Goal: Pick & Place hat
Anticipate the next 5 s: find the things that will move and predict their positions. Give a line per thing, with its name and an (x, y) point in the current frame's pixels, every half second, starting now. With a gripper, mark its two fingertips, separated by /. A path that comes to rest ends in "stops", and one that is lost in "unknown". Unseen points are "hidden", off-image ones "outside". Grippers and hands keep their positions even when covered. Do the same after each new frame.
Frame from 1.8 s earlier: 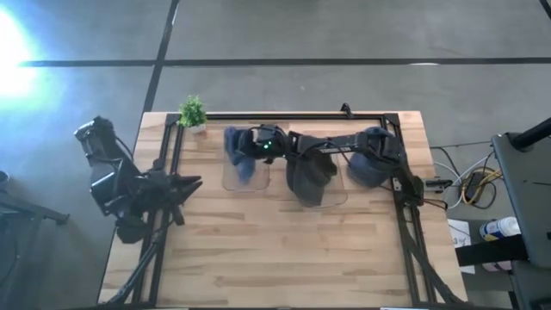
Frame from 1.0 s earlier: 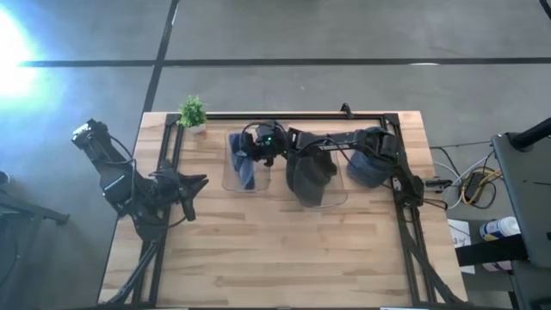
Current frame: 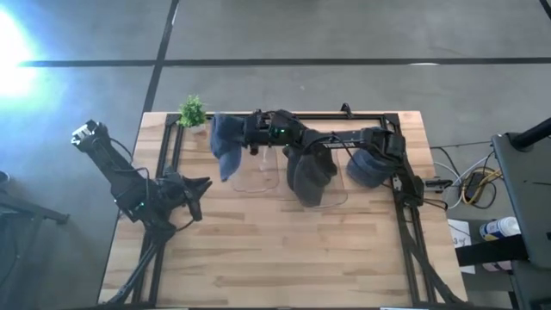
blue denim cap: (228, 145) (225, 135) (231, 128) (245, 115) (255, 107) (257, 105) (257, 103) (257, 102) stops
robot's left gripper: (210, 180)/(212, 182) (203, 169)/(203, 169) (208, 176)/(209, 177) (213, 153)/(212, 155) (238, 127)/(235, 127) (236, 123)/(232, 124) (233, 118)/(229, 118) (236, 118)/(232, 118) (241, 120)/(237, 121) (234, 119)/(230, 120) (237, 117)/(233, 118)
robot's right gripper: (226, 137)/(226, 137) (228, 126)/(228, 126) (231, 127)/(230, 127) (256, 106)/(255, 106) (273, 98)/(272, 98) (273, 97)/(272, 97) (274, 95)/(273, 95) (275, 93)/(273, 93) (275, 94)/(274, 94) (277, 89)/(276, 89) (277, 89)/(275, 89)

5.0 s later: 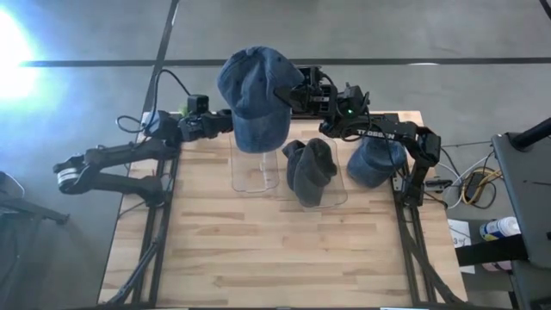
blue denim cap: (259, 98) (257, 98) (260, 96) (262, 94) (262, 92) (257, 91) (249, 93) (244, 96) (246, 97) (246, 109) (248, 145)
robot's left gripper: (237, 117)/(233, 118) (236, 116)/(231, 117) (237, 114)/(233, 115) (236, 111)/(232, 112) (238, 109)/(234, 110) (234, 110)/(229, 112) (231, 109)/(226, 112) (232, 112)/(231, 113) (230, 104)/(230, 104) (239, 113)/(239, 113) (241, 148)/(241, 148)
robot's right gripper: (277, 89)/(275, 89) (277, 88)/(275, 88) (281, 84)/(280, 84) (281, 84)/(279, 84) (279, 85)/(277, 85) (275, 82)/(274, 82) (266, 83)/(265, 83) (261, 86)/(260, 86) (264, 99)/(258, 100) (292, 119)/(291, 121) (311, 134)/(312, 137)

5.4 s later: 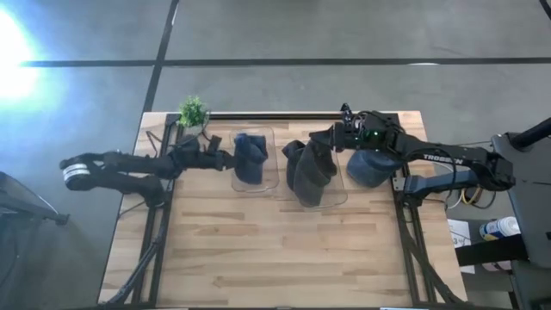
blue denim cap: (250, 158) (257, 156) (255, 157) (245, 153) (236, 150) (228, 147) (230, 148) (231, 148) (232, 148) (243, 149) (243, 150)
clear plastic container: (255, 160) (257, 159) (257, 159) (246, 157) (235, 155) (227, 153) (228, 154) (230, 154) (232, 154) (246, 155) (246, 155)
robot's left gripper: (246, 159)/(246, 159) (255, 160)/(255, 160) (249, 161)/(250, 160) (235, 159)/(239, 160) (218, 153)/(223, 156) (221, 167)/(227, 169) (219, 154)/(225, 157) (202, 149)/(209, 154) (199, 161)/(206, 165) (217, 162)/(224, 166) (225, 152)/(232, 157)
robot's right gripper: (309, 135)/(311, 139) (308, 137)/(310, 140) (308, 137)/(310, 141) (308, 137)/(310, 141) (317, 153)/(323, 155) (324, 153)/(331, 155) (324, 153)/(331, 155) (325, 154)/(331, 155) (350, 162)/(360, 161) (368, 186)/(377, 177) (371, 172)/(382, 168)

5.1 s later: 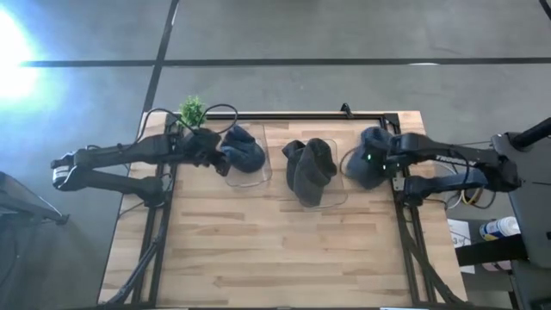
blue denim cap: (375, 158) (375, 158) (375, 158) (375, 158) (375, 158) (375, 158) (375, 158) (376, 155) (376, 152) (364, 157) (350, 183)
robot's left gripper: (225, 154)/(232, 159) (225, 158)/(231, 162) (223, 155)/(229, 160) (217, 154)/(224, 160) (220, 152)/(226, 157) (217, 152)/(224, 157) (216, 150)/(223, 156) (214, 150)/(221, 156) (214, 150)/(221, 156) (220, 134)/(227, 140) (220, 151)/(225, 158)
robot's right gripper: (370, 179)/(381, 174) (364, 201)/(370, 190) (359, 187)/(365, 178) (356, 184)/(363, 176) (349, 177)/(356, 169) (353, 182)/(358, 173) (356, 184)/(361, 174) (362, 178)/(368, 170) (367, 168)/(369, 166) (370, 159)/(370, 159) (375, 169)/(375, 169)

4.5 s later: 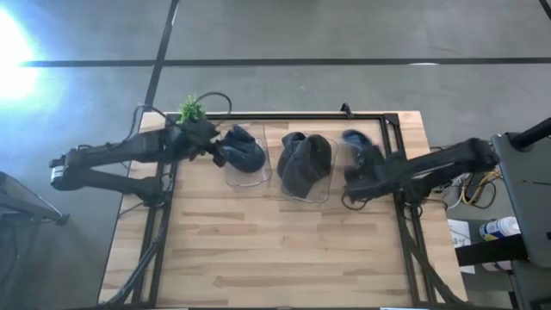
blue denim cap: (364, 157) (350, 183) (295, 231) (261, 253) (255, 244) (257, 245) (257, 251) (255, 250) (249, 248) (245, 238) (247, 202)
robot's left gripper: (220, 134)/(227, 140) (220, 151)/(225, 158) (215, 217)/(213, 228) (210, 257)/(209, 265) (221, 242)/(223, 249) (243, 243)/(245, 250) (251, 248)/(252, 255) (246, 251)/(248, 258) (247, 242)/(249, 249) (239, 232)/(241, 239) (230, 211)/(233, 218)
robot's right gripper: (370, 159)/(370, 159) (375, 169)/(375, 169) (329, 204)/(329, 204) (287, 234)/(287, 234) (286, 235)/(287, 235) (280, 240)/(280, 240) (276, 244)/(277, 244) (274, 238)/(274, 238) (269, 237)/(271, 236) (270, 235)/(270, 235) (269, 207)/(269, 207)

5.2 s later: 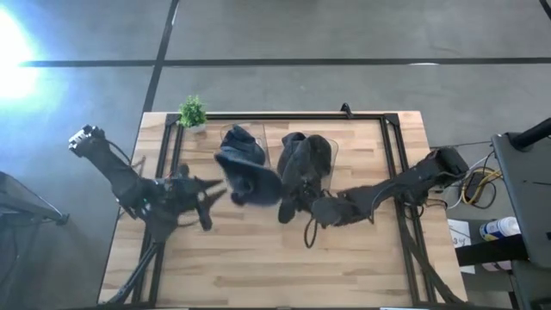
blue denim cap: (243, 150) (243, 150) (243, 150) (243, 151) (244, 152) (245, 153) (248, 153) (251, 152) (251, 152) (255, 153) (259, 153)
blue denim cap: (249, 180) (245, 169) (242, 158) (241, 156) (241, 159) (243, 160) (247, 160) (249, 158) (250, 158) (255, 159) (258, 159)
clear plastic container: (246, 155) (246, 155) (246, 155) (246, 156) (247, 158) (248, 158) (251, 158) (253, 157) (253, 157) (257, 158) (259, 158)
robot's left gripper: (224, 184)/(227, 191) (222, 180)/(226, 187) (219, 184)/(223, 190) (215, 183)/(220, 189) (208, 178)/(213, 182) (199, 164)/(204, 167) (209, 167)/(214, 170) (208, 151)/(214, 153) (228, 144)/(231, 146) (243, 149)/(246, 151) (230, 146)/(233, 149)
robot's right gripper: (274, 186)/(274, 186) (269, 148)/(269, 148) (249, 164)/(249, 164) (252, 180)/(253, 174) (260, 185)/(261, 176) (238, 163)/(243, 155) (255, 173)/(259, 165) (259, 177)/(263, 169) (255, 174)/(259, 166) (255, 172)/(260, 164) (278, 173)/(283, 165)

